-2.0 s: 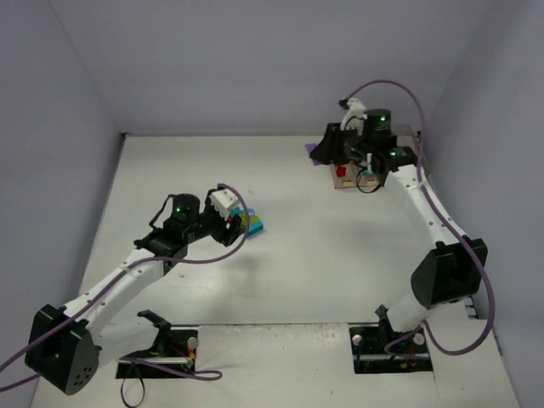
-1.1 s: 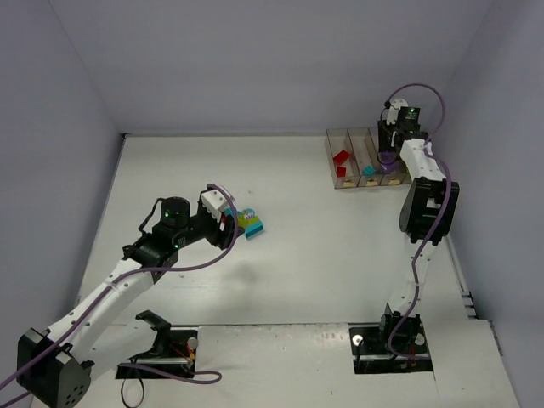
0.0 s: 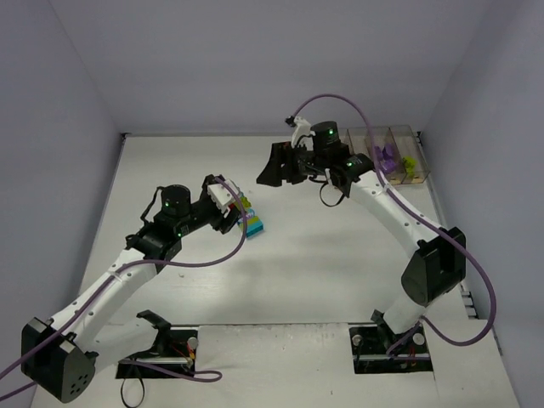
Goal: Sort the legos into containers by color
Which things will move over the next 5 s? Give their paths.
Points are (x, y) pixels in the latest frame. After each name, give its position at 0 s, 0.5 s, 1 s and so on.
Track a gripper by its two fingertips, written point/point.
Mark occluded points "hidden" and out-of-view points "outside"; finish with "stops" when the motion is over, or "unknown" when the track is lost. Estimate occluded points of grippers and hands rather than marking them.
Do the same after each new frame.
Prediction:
small lime green lego brick: (245, 202) (246, 201) hidden (244, 201) (244, 201) (246, 200) hidden hidden (409, 160) (408, 161) hidden
small teal lego brick: (238, 196) (239, 194) (239, 194) (239, 194) (238, 194) (239, 194) (235, 198) (232, 203) (229, 207) (234, 207) (239, 200)
red lego brick: (234, 206) (235, 204) (235, 204) (235, 204) (235, 204) (237, 204) (236, 208) (232, 215) (232, 220) (235, 220) (240, 214)
robot's left gripper: (234, 193)/(245, 208) (235, 191)/(246, 206) (236, 191)/(247, 206) (234, 191)/(247, 209) (235, 194)/(246, 209) (236, 195)/(247, 208) (231, 207)/(242, 219) (227, 206)/(240, 218) (226, 210)/(239, 222) (232, 212)/(243, 226) (235, 198)/(246, 213)
robot's right gripper: (258, 180)/(272, 177) (240, 199)/(253, 195) (242, 205)/(245, 204) (241, 206)/(245, 204) (241, 206)/(245, 204) (244, 204)/(248, 203) (280, 175)/(284, 174) (385, 138)/(392, 139) (405, 148)/(411, 150) (393, 146)/(408, 149) (293, 138)/(309, 135)

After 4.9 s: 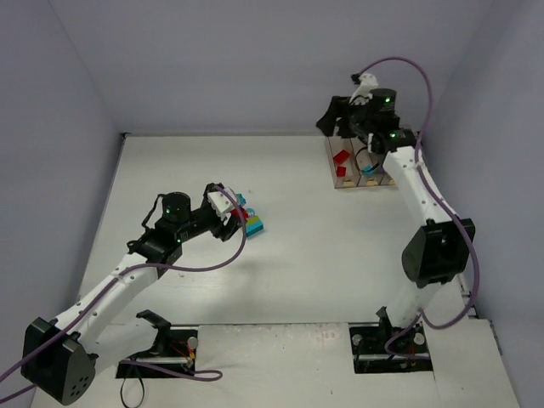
small teal lego brick: (239, 201) (239, 199) (240, 197) hidden hidden (261, 178) (334, 138) hidden (360, 159) hidden hidden
red lego brick: (240, 214) (239, 213) (238, 211) (238, 210) (238, 211) (238, 215) (234, 219) (230, 220) (233, 216) (242, 203) (258, 189)
robot's left gripper: (236, 202)/(246, 217) (234, 195)/(244, 211) (235, 196)/(245, 211) (235, 195)/(245, 211) (235, 195)/(245, 211) (236, 209)/(246, 223) (233, 211)/(244, 224) (224, 213)/(236, 226) (227, 215)/(238, 228) (239, 192)/(249, 207) (243, 192)/(252, 207)
robot's right gripper: (318, 124)/(334, 123) (244, 185)/(258, 180) (230, 195)/(239, 190) (230, 201)/(241, 196) (232, 200)/(237, 198) (256, 182)/(261, 180) (340, 140)/(347, 140) (359, 162)/(366, 163) (347, 147)/(366, 150) (259, 189)/(276, 183) (235, 205)/(250, 198)

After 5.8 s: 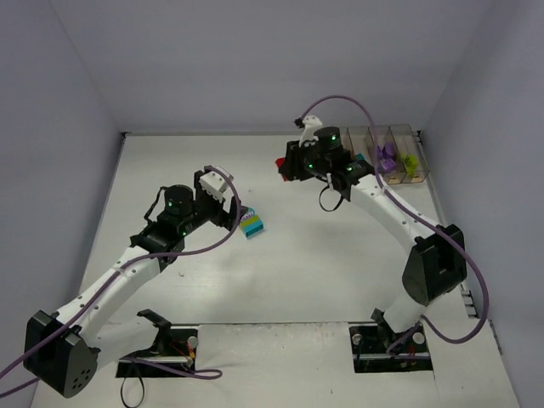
red lego brick: (283, 167) (333, 162) (344, 164) (348, 167) (348, 167) (348, 167) hidden hidden hidden hidden hidden
rounded teal printed lego: (246, 215) (246, 215) hidden hidden (241, 219) (239, 221) (239, 222) (230, 221) (221, 213) stops
long lime green lego brick: (250, 222) (250, 222) hidden hidden hidden (246, 225) (246, 225) (237, 222) (231, 212) stops
long teal lego brick: (254, 229) (254, 229) (254, 229) (254, 229) (253, 229) (253, 228) (252, 227) (243, 222) (238, 211) stops
robot's left gripper: (228, 192)/(247, 207) (215, 214)/(238, 219) (216, 217)/(240, 215) (241, 221)/(262, 212) (244, 235)/(264, 227) (242, 233)/(261, 225) (243, 233)/(262, 225) (230, 225)/(250, 219) (217, 202)/(239, 199) (222, 193)/(244, 204) (234, 191)/(246, 210)
robot's right gripper: (278, 172)/(284, 170) (334, 145)/(340, 143) (339, 154)/(350, 151) (339, 148)/(356, 145) (343, 149)/(362, 150) (332, 170)/(350, 171) (325, 175)/(343, 175) (317, 182)/(335, 181) (310, 187)/(328, 186) (308, 190)/(326, 188) (308, 192)/(325, 190)

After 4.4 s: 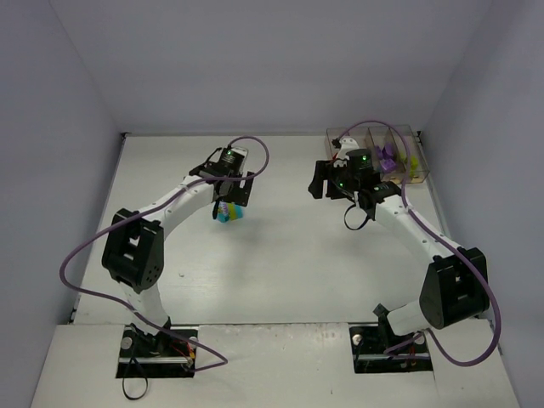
rounded teal printed lego: (223, 212) (222, 212) (222, 212) (223, 210) (231, 192) (241, 166) (241, 163) (250, 180) (293, 177) (345, 164) (367, 170)
long lime green lego brick: (231, 212) (231, 211) (231, 211) (232, 206) (236, 184) (240, 155) (239, 153) (239, 157) (238, 168) (234, 182) (231, 192)
robot's left gripper: (219, 194)/(243, 200) (232, 189)/(246, 207) (236, 199)/(246, 217) (236, 200)/(243, 211) (231, 175)/(244, 176) (233, 154)/(244, 146) (231, 151)/(241, 142) (236, 163)/(246, 154) (231, 163)/(241, 154) (222, 182)/(234, 176) (221, 188)/(233, 183)
robot's right gripper: (309, 189)/(326, 188) (308, 191)/(325, 189) (308, 192)/(325, 191) (307, 194)/(324, 192) (284, 199)/(301, 194) (242, 184)/(257, 175) (236, 173)/(243, 168) (243, 188)/(249, 184) (273, 195)/(279, 192) (353, 151)/(360, 152) (358, 160)/(367, 161)

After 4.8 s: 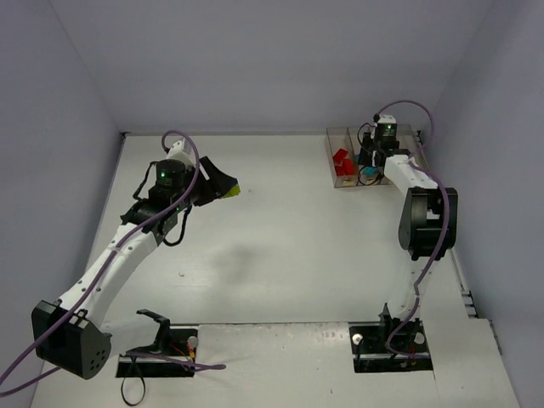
long lime green lego brick: (230, 191) (233, 189) (240, 177) (249, 167) (249, 167) (249, 168) (249, 168) (248, 169) (248, 172) stops
robot's left gripper: (220, 187)/(233, 182) (224, 190)/(236, 184) (233, 173)/(243, 165) (243, 164)/(252, 155) (245, 165)/(254, 155) (245, 165)/(254, 155) (245, 164)/(254, 155) (245, 166)/(254, 157) (243, 169)/(257, 157) (238, 165)/(253, 156) (241, 169)/(256, 160)
robot's right gripper: (360, 160)/(367, 161) (354, 157)/(371, 159) (296, 151)/(315, 146) (247, 182)/(264, 172) (244, 177)/(257, 170) (246, 172)/(261, 164) (248, 166)/(254, 162) (247, 169)/(253, 165) (246, 173)/(253, 169) stops

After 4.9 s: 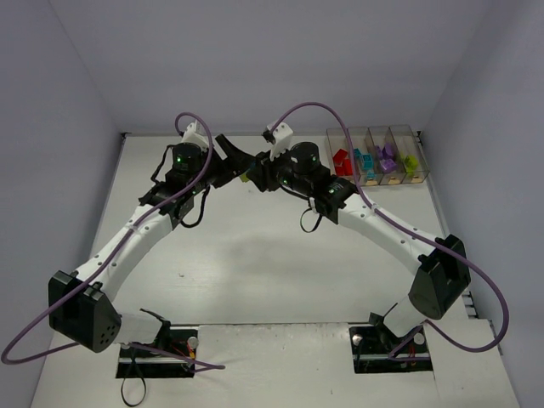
long lime green lego brick: (247, 173) (247, 174) (247, 175) (246, 177) (257, 197) (269, 204) hidden (408, 159) stops
long teal lego brick: (246, 167) hidden hidden hidden (240, 170) (238, 170) hidden hidden hidden hidden (237, 185)
robot's left gripper: (240, 168)/(254, 159) (242, 170)/(256, 161) (241, 170)/(255, 161) (241, 171)/(252, 164) (240, 176)/(251, 169) (229, 170)/(241, 163) (215, 195)/(229, 191) (216, 203)/(230, 201) (217, 205)/(232, 204) (219, 202)/(233, 200) (230, 184)/(242, 179)
robot's right gripper: (246, 175)/(252, 170) (246, 175)/(252, 171) (245, 176)/(251, 171) (246, 178)/(251, 174) (253, 195)/(259, 190) (286, 190)/(292, 188) (392, 144)/(400, 146) (407, 137)/(414, 139) (396, 145)/(410, 147) (385, 129)/(402, 131) (287, 155)/(302, 150)

